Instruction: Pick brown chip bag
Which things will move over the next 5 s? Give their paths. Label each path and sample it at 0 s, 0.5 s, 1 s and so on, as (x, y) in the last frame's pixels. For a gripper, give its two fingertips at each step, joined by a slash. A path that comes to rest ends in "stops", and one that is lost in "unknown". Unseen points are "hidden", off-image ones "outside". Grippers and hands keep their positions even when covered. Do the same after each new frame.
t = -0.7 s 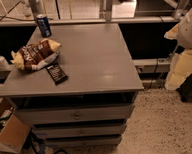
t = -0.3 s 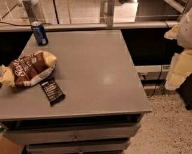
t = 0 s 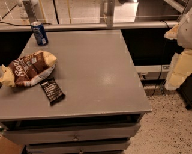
robot gripper with yellow fingers: (170, 88)/(167, 83) (133, 76)/(131, 72) (97, 66)/(95, 62) (94, 65)/(93, 62) (92, 65)/(91, 62) (77, 70)/(76, 67) (63, 73)/(62, 70) (50, 76)/(49, 72) (40, 78)/(39, 73) (34, 78)/(33, 73) (33, 76)/(32, 72)

